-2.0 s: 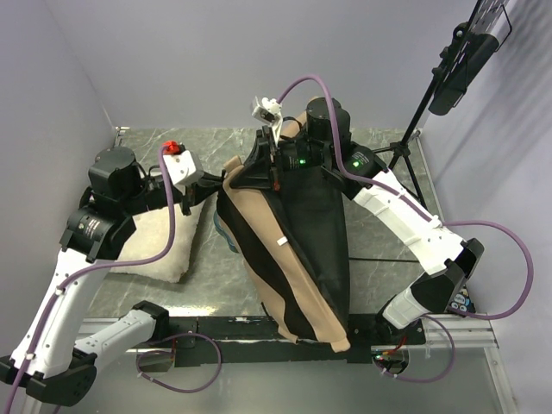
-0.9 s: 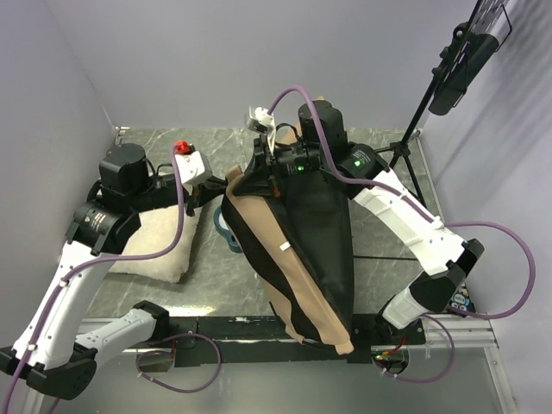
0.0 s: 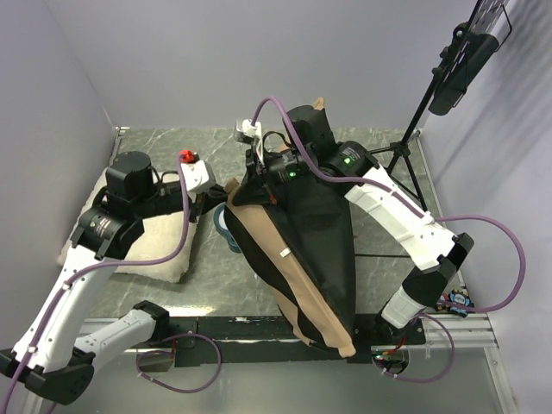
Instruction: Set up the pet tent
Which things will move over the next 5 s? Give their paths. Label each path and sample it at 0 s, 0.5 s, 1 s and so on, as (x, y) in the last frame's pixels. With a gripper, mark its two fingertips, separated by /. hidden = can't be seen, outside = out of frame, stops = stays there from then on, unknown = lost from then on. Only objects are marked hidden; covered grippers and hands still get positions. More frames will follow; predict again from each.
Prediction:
tan and black pet tent: (298, 238) (299, 238) (298, 236) (293, 230) (257, 216) (223, 207) (217, 208) (215, 205) (209, 199) (195, 206) (198, 208)
thin black tent pole: (367, 255) (367, 255) (367, 255) (364, 257) (334, 272) (318, 268) (315, 266) (311, 265) (303, 258) (312, 231) (316, 227)
teal pet bowl holder: (252, 229) (252, 228) (253, 227) (252, 226) (247, 217) (240, 201) stops
robot's left gripper: (232, 193)/(232, 195) (232, 197)/(233, 199) (235, 196)/(235, 196) (227, 198)/(227, 198) (192, 176)/(192, 176) (160, 168)/(160, 168) (152, 170)/(152, 170) (152, 170)/(152, 170) (112, 155)/(136, 152) (87, 95)/(118, 106) (229, 162)/(238, 196)
robot's right gripper: (233, 202)/(233, 202) (233, 204)/(233, 204) (236, 200)/(236, 200) (230, 202)/(230, 202) (232, 191)/(240, 165) (281, 216)/(290, 187) (295, 257)/(301, 233) (271, 229)/(273, 225) (268, 216)/(268, 216) (267, 197)/(267, 197) (266, 199)/(266, 199)

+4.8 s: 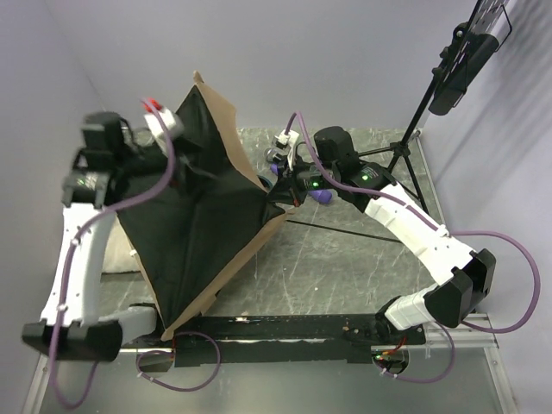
tan and black pet tent: (198, 207) (198, 209) (198, 210) (198, 211) (198, 211) (198, 212) (192, 212) (188, 211) (182, 207) (173, 204) (171, 202)
thin black tent pole: (315, 225) (318, 231) (321, 225) (323, 219) (321, 223) (319, 227) (318, 225) (317, 220) (300, 200) (282, 184) (277, 176)
robot's left gripper: (202, 149)/(216, 176) (261, 186)/(267, 216) (248, 201)/(248, 201) (238, 196)/(238, 196) (239, 199)/(239, 199) (247, 188)/(249, 223) (259, 201)/(259, 224) (257, 210)/(257, 210) (240, 193)/(240, 193) (230, 178)/(230, 178) (220, 166)/(220, 166)
robot's right gripper: (266, 198)/(266, 198) (265, 202)/(265, 202) (267, 224)/(270, 204) (278, 232)/(282, 204) (270, 220)/(271, 209) (267, 217)/(267, 217) (266, 217)/(266, 217) (260, 219)/(262, 196) (276, 184)/(285, 145) (297, 197)/(305, 151) (291, 241)/(291, 230)

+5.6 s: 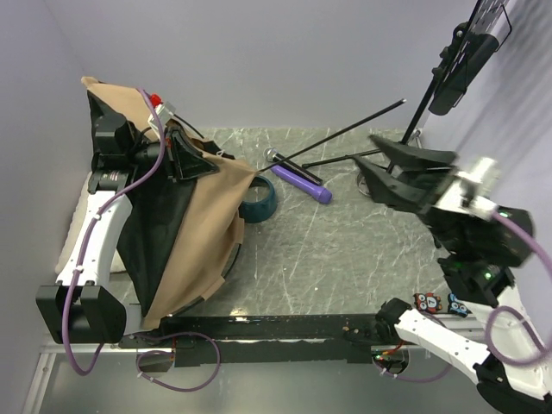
tan and black pet tent: (168, 200) (168, 200) (171, 199) (177, 197) (195, 207) (200, 211) (201, 213) (201, 215) (202, 216) (203, 217) (206, 220)
thin black tent pole: (272, 166) (272, 166) (273, 167) (273, 168) (258, 174) (258, 182) (259, 189) (261, 193) (262, 195) (263, 196) (264, 203)
robot's left gripper: (218, 168)/(218, 168) (218, 168)/(218, 168) (218, 170)/(218, 170) (236, 167)/(236, 167) (240, 168)/(240, 168) (239, 178)/(239, 178) (238, 183)/(238, 183) (240, 188)/(240, 188) (242, 192)/(242, 192) (244, 194)/(244, 194) (249, 199)/(249, 199)
robot's right gripper: (345, 148)/(360, 130) (364, 123)/(376, 112) (357, 112)/(368, 103) (329, 114)/(329, 114) (261, 175)/(261, 175) (258, 197)/(258, 197) (257, 200)/(257, 200) (259, 204)/(259, 204) (259, 203)/(259, 203) (260, 205)/(260, 205) (261, 209)/(261, 209)

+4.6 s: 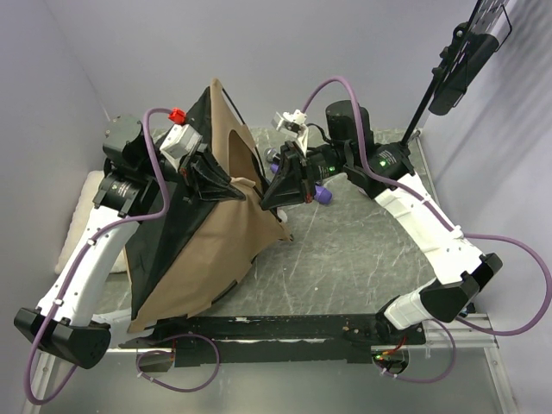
tan and black pet tent: (204, 217) (207, 222) (210, 227) (212, 228) (212, 226) (211, 224) (215, 210) (212, 185) (210, 175) (209, 174) (206, 162)
thin black tent pole: (263, 197) (265, 205) (266, 209) (270, 214) (253, 230) (230, 249) (232, 249) (233, 242) (233, 236) (234, 233) (238, 217)
robot's left gripper: (245, 195)/(245, 195) (250, 201)/(250, 201) (251, 206)/(251, 206) (258, 215)/(258, 215) (264, 217)/(261, 228) (241, 191)/(239, 219) (212, 155)/(220, 183) (206, 175)/(213, 214) (201, 236)/(193, 260) (197, 240)/(190, 255) (198, 235)/(198, 235)
robot's right gripper: (260, 205)/(260, 205) (261, 211)/(261, 211) (262, 212)/(262, 212) (264, 212)/(264, 212) (270, 223)/(270, 223) (291, 260)/(288, 241) (296, 226)/(296, 226) (285, 164)/(285, 164) (281, 152)/(281, 152) (280, 152)/(280, 152) (291, 163)/(297, 158)

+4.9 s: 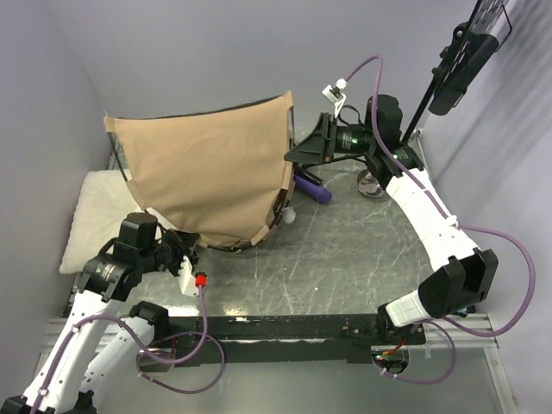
tan and black pet tent: (209, 168) (194, 132) (208, 136) (214, 140) (229, 140) (261, 135) (270, 136) (248, 142) (259, 172) (266, 188) (265, 181)
thin black tent pole: (237, 224) (241, 182) (252, 183) (256, 189) (256, 191) (253, 154) (245, 93) (235, 81) (255, 119) (266, 139) (265, 129)
purple toy microphone: (302, 185) (302, 185) (302, 185) hidden (302, 185) hidden (293, 212) (289, 216) hidden hidden hidden
black microphone: (293, 167) (293, 167) (293, 167) hidden (293, 167) hidden hidden (286, 177) hidden hidden hidden
robot's left gripper: (198, 237)/(198, 237) (202, 211)/(202, 211) (207, 213)/(206, 213) (206, 217)/(206, 218) (208, 208)/(206, 215) (152, 121)/(185, 149) (110, 105)/(157, 120) (188, 133)/(209, 150) (210, 163)/(226, 171) (222, 175)/(226, 177) (230, 171)/(230, 171)
robot's right gripper: (284, 157)/(287, 156) (322, 210)/(333, 184) (300, 203)/(295, 171) (275, 194)/(263, 177) (269, 194)/(269, 194) (274, 144)/(274, 144) (285, 63)/(285, 63) (293, 97)/(293, 97) (291, 148)/(291, 148) (298, 179)/(307, 167) (299, 182)/(299, 182)

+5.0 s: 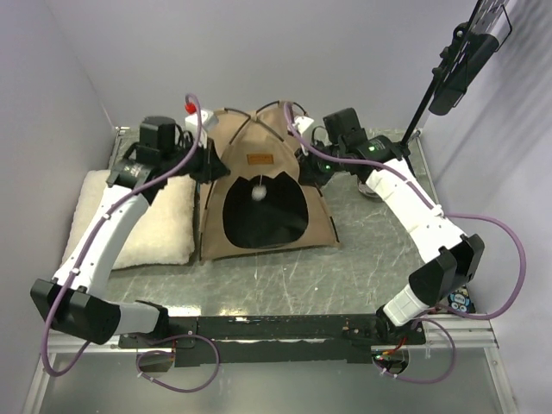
tan and black pet tent: (266, 185) (240, 66) (242, 62) (243, 87) (238, 111) (240, 125) (250, 132) (257, 139) (267, 151) (273, 157) (274, 159)
thin black tent pole: (266, 130) (249, 78) (242, 91) (241, 119) (241, 134) (243, 131) (248, 116) (258, 116) (272, 118) (283, 113) (285, 110)
cream cushion: (134, 217) (134, 217) (134, 217) (133, 219) (129, 226) (126, 234) (126, 241) (126, 245) (131, 252) (135, 255) (135, 255)
teal pet bowl holder: hidden (240, 198) (240, 198) (240, 199) (240, 201) (238, 209) (235, 218) (236, 225) (243, 239) (249, 245) (249, 245)
purple toy microphone: hidden (287, 216) (287, 216) (287, 216) (287, 216) (289, 227) (292, 242) (294, 246) (301, 258) (307, 264) (307, 266)
black microphone: hidden (286, 177) (286, 175) (286, 176) (285, 180) (283, 191) (283, 204) (286, 209) (292, 218) stops
black music stand: (431, 103) (431, 103) (431, 103) (432, 104) (435, 106) (441, 110) (448, 112) stops
robot's left gripper: (230, 171)/(230, 171) (219, 126)/(219, 126) (218, 122)/(218, 122) (221, 162)/(221, 162) (219, 178)/(219, 178) (218, 174)/(218, 174) (211, 161)/(211, 161) (225, 157)/(225, 157) (243, 164)/(243, 164) (215, 135)/(232, 150) (123, 153)/(152, 156)
robot's right gripper: (299, 182)/(299, 182) (293, 119)/(293, 119) (278, 115)/(278, 115) (279, 159)/(279, 159) (276, 170)/(276, 170) (278, 171)/(278, 171) (274, 171)/(274, 170) (288, 169)/(288, 169) (309, 166)/(309, 165) (305, 172)/(313, 165) (301, 159)/(324, 142)

